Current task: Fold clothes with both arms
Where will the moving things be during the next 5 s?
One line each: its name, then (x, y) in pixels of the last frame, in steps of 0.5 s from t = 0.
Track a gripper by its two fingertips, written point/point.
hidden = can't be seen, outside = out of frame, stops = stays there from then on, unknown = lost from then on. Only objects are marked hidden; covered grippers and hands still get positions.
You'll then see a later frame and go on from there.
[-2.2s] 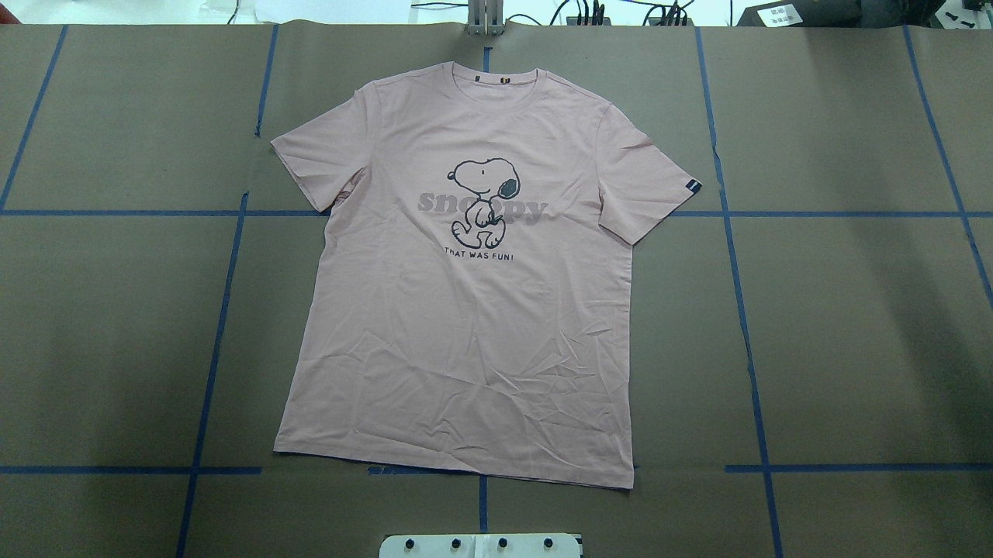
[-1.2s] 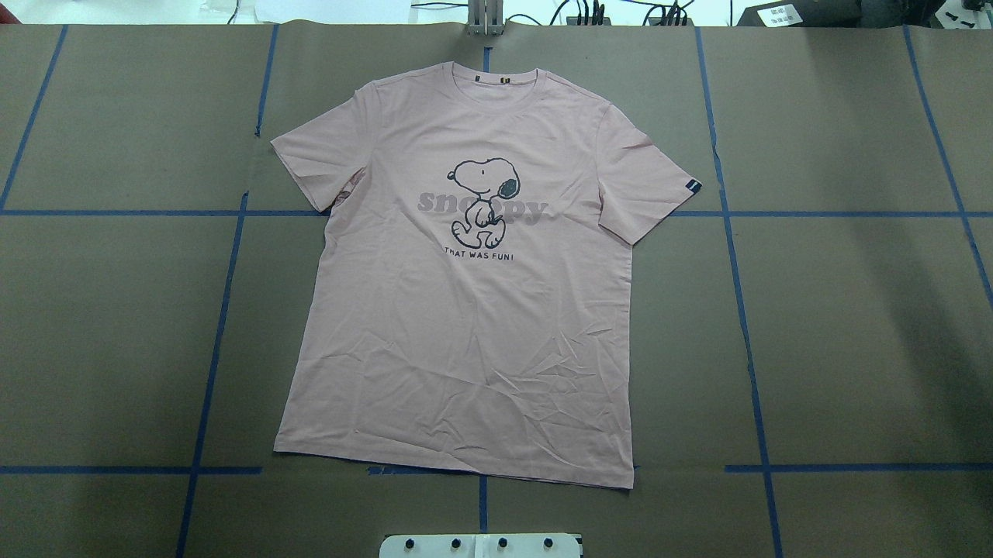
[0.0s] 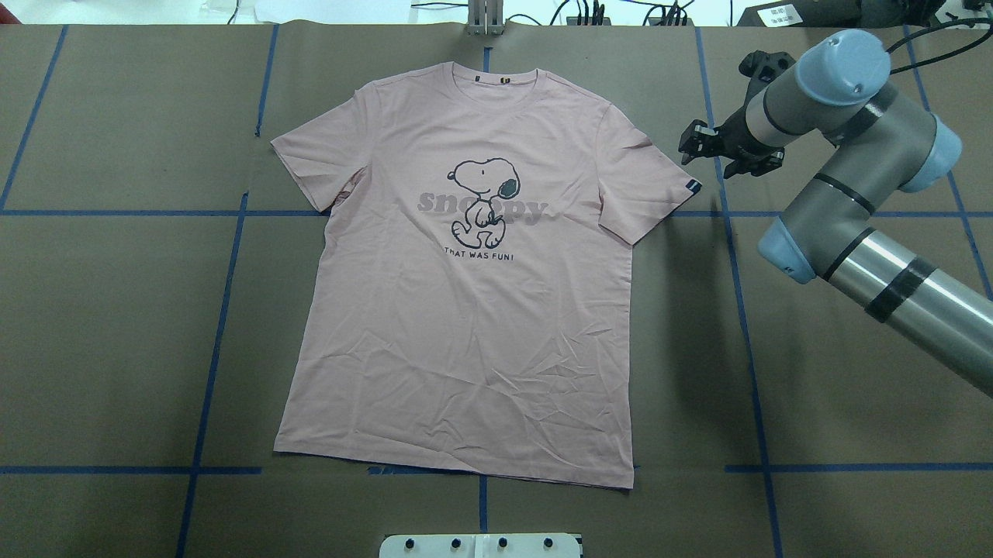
robot's left gripper: outside outside outside outside outside outside outside outside outside outside/(24, 145) (150, 145)/(199, 143)
robot's right gripper: (684, 160)/(725, 173) (678, 168)/(711, 180) (681, 172)/(713, 182) (681, 175)/(708, 183) (684, 181)/(696, 185) (668, 174)/(668, 175) (599, 146)/(600, 146) (561, 141)/(576, 146) (538, 128)/(587, 145) (594, 109)/(646, 127) (687, 124)/(739, 142)

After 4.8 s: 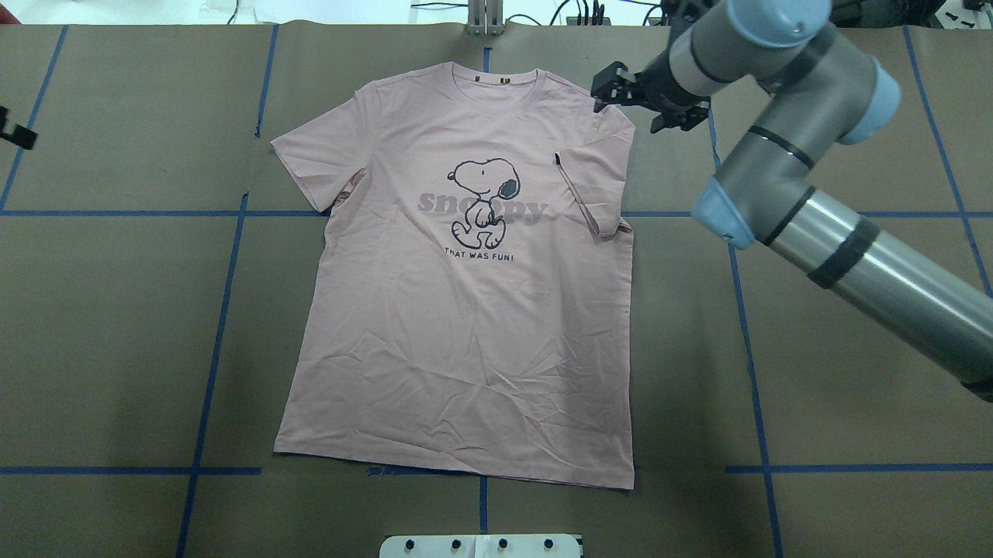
robot's left gripper: (83, 140)/(134, 140) (197, 156)/(243, 156) (239, 165)/(278, 168) (260, 160)/(289, 162) (261, 146)/(290, 150) (266, 143)/(292, 146) (288, 139)/(291, 139) (346, 127)/(346, 127) (402, 149)/(403, 149) (406, 142)/(413, 141) (384, 155)/(420, 147)
robot's right gripper: (652, 113)/(704, 131) (710, 136)/(762, 155) (722, 144)/(774, 163) (724, 144)/(777, 163) (729, 143)/(782, 161) (732, 144)/(785, 162) (730, 145)/(783, 164) (727, 149)/(780, 167) (723, 154)/(775, 171) (714, 161)/(767, 177) (634, 204)/(686, 227)

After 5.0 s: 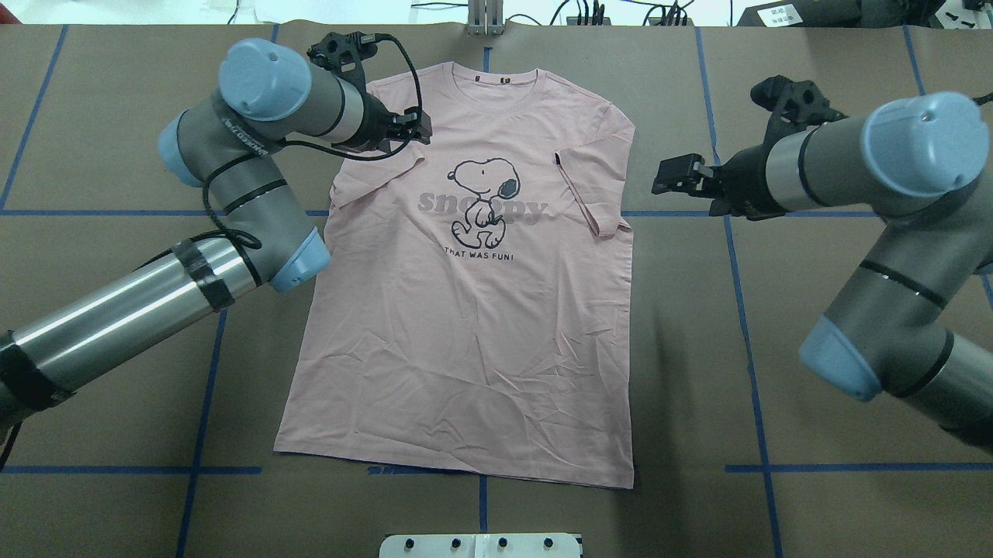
robot's left gripper: (381, 158)/(417, 150) (361, 179)/(397, 171) (359, 180)/(398, 171) (358, 180)/(398, 171) (358, 180)/(397, 171) (358, 180)/(397, 171) (357, 182)/(398, 170) (325, 289)/(369, 277) (272, 378)/(317, 364) (263, 424)/(308, 409) (270, 438)/(303, 427)
robot's right gripper: (627, 211)/(679, 235) (571, 351)/(623, 381) (582, 434)/(630, 467) (592, 450)/(637, 481) (599, 465)/(634, 490) (604, 470)/(634, 491) (615, 478)/(616, 479) stops

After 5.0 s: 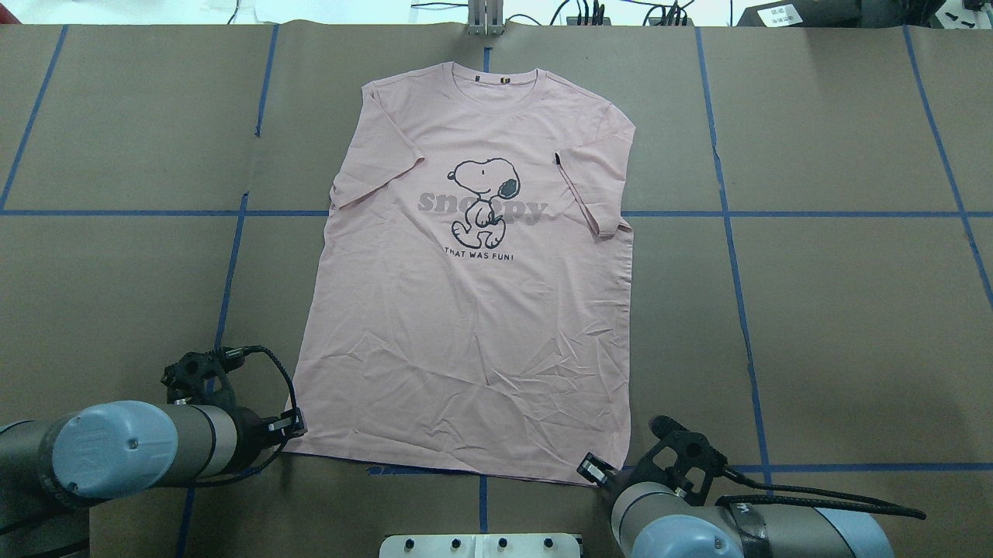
pink Snoopy T-shirt: (472, 277) (472, 277) (472, 277) (473, 278) (478, 286) (485, 301) (486, 260) (486, 228) (489, 204) (487, 198) (484, 196)
robot's left gripper: (271, 438)/(303, 427) (272, 445)/(300, 435) (282, 450)/(293, 446) (294, 448)/(295, 447) (296, 473)/(297, 473) (304, 486)/(305, 485) (338, 312)/(339, 311) (342, 191)/(343, 190) (339, 132)/(340, 132) (341, 117)/(341, 117) (330, 110)/(338, 109)
robot's right gripper: (611, 476)/(612, 476) (611, 476)/(612, 476) (611, 475)/(612, 476) (611, 475)/(612, 476) (654, 489)/(655, 490) (679, 452)/(680, 453) (649, 304)/(650, 304) (648, 183)/(649, 184) (636, 126)/(637, 127) (632, 122)/(633, 123) (629, 131)/(632, 133)

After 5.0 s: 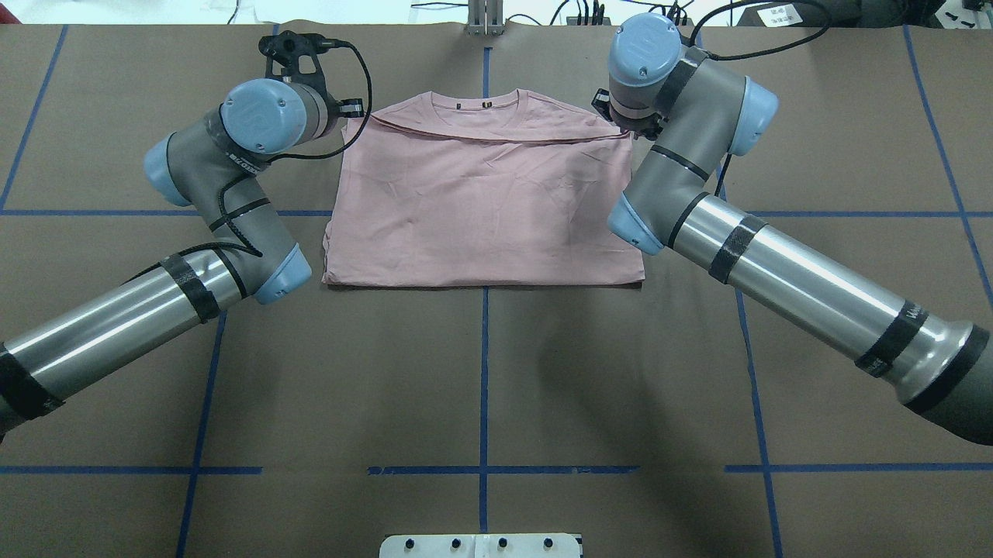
pink Snoopy T-shirt: (484, 195) (484, 195) (484, 195) (484, 195) (484, 195) (484, 195) (484, 195) (500, 210) (540, 270) (569, 348) (576, 367)
robot's left gripper: (329, 110)/(340, 109) (325, 114)/(345, 113) (323, 119)/(343, 118) (324, 120)/(344, 119) (324, 120)/(344, 118) (320, 122)/(341, 120) (316, 125)/(336, 123) (317, 124)/(337, 122) (320, 140)/(341, 138) (331, 188)/(353, 182) (348, 270)/(377, 262)
robot's right gripper: (627, 130)/(633, 133) (601, 137)/(636, 155) (619, 236)/(657, 259) (624, 268)/(661, 290) (624, 275)/(655, 293) (626, 276)/(651, 291) (636, 279)/(636, 279) (646, 283)/(646, 283) (664, 411)/(664, 411) outside (650, 433)/(693, 464)

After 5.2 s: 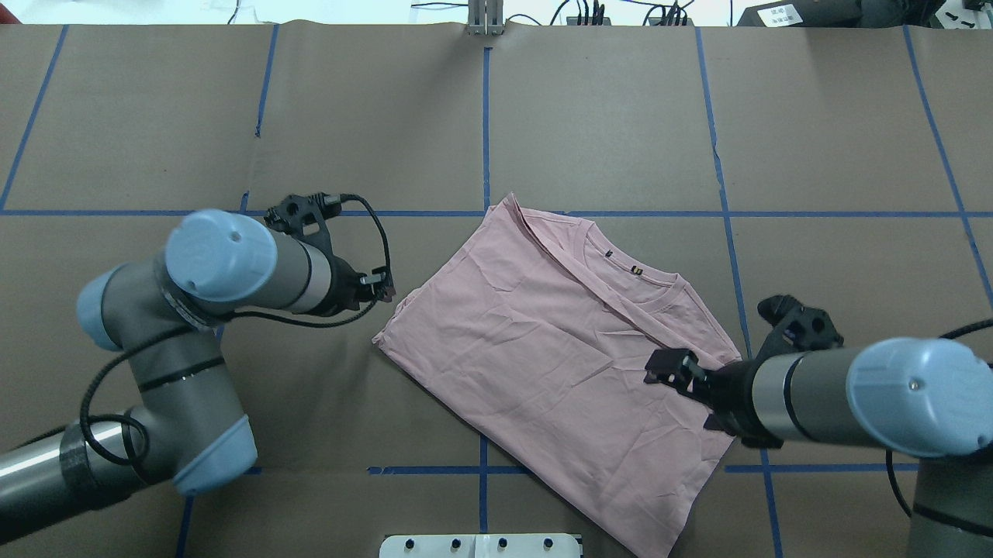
pink Snoopy T-shirt: (576, 367) (576, 367) (576, 367) (576, 367) (573, 366) (559, 358) (525, 328) (486, 294) (452, 263) stops
robot's left gripper: (358, 301)/(388, 293) (362, 332)/(394, 325) (367, 334)/(395, 328) (376, 336)/(394, 333) (383, 339)/(384, 339) (359, 288)/(360, 288) (350, 180)/(350, 180) (347, 108)/(348, 108) (343, 107)/(355, 106) (334, 114)/(347, 112) (331, 116)/(345, 114)
robot's right gripper: (649, 380)/(702, 421) (664, 325)/(715, 367) (667, 319)/(719, 361) (669, 320)/(721, 362) (671, 321)/(722, 362) (669, 320)/(720, 362) (669, 318)/(720, 360) (658, 311)/(708, 353) (594, 315)/(642, 355) (533, 345)/(578, 382) (519, 351)/(559, 383)

